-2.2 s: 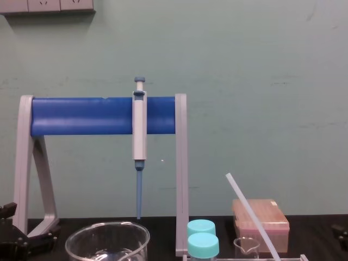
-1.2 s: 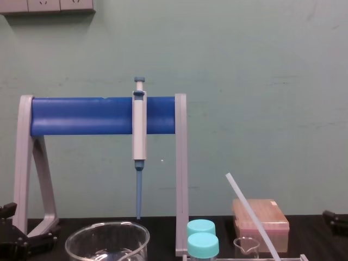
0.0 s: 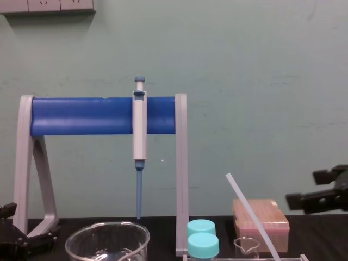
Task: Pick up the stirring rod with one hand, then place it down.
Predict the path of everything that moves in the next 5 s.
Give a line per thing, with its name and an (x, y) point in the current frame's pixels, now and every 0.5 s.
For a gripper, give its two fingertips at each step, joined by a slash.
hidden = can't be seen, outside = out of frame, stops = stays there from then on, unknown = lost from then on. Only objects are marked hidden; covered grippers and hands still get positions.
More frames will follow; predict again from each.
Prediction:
white stirring rod: (266, 239) (266, 239) (266, 239) (266, 239) (269, 239) (272, 238) (283, 233) (300, 218) (310, 194) (314, 168) (315, 155)
right gripper: (289, 202)/(315, 178) (256, 217)/(282, 191) (238, 224)/(264, 198) (231, 225)/(256, 202) (234, 222)/(250, 207) (243, 218)/(246, 213) (256, 212)/(259, 207) (277, 194)/(280, 192) (287, 167)/(291, 165) (290, 139)/(294, 137) (290, 125)/(294, 123)

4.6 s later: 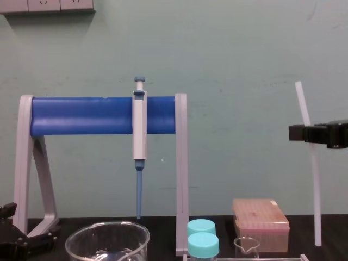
white stirring rod: (315, 163) (315, 153) (314, 154) (314, 154) (314, 154) (314, 154) (314, 154) (313, 152) (303, 151) (290, 165) (286, 186)
right gripper: (290, 133)/(294, 132) (290, 123)/(294, 121) (289, 124)/(293, 122) (289, 124)/(293, 123) (289, 124)/(293, 123) (289, 125)/(293, 123) (289, 125)/(293, 123) (288, 122)/(292, 120) (279, 121)/(283, 120) (267, 133)/(271, 132) (263, 154)/(267, 153)

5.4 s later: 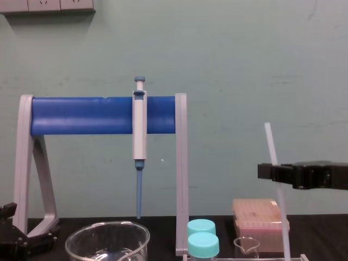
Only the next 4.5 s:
white stirring rod: (282, 204) (285, 219) (281, 216) (282, 220) (284, 225) (284, 229) (281, 237) (277, 244) stops
right gripper: (259, 171)/(263, 170) (262, 187)/(265, 185) (258, 184)/(262, 182) (258, 189)/(264, 185) (257, 193)/(265, 189) (259, 198)/(271, 191) (270, 198)/(292, 188) (281, 199)/(313, 184) (309, 203)/(347, 191) (309, 202)/(347, 190)

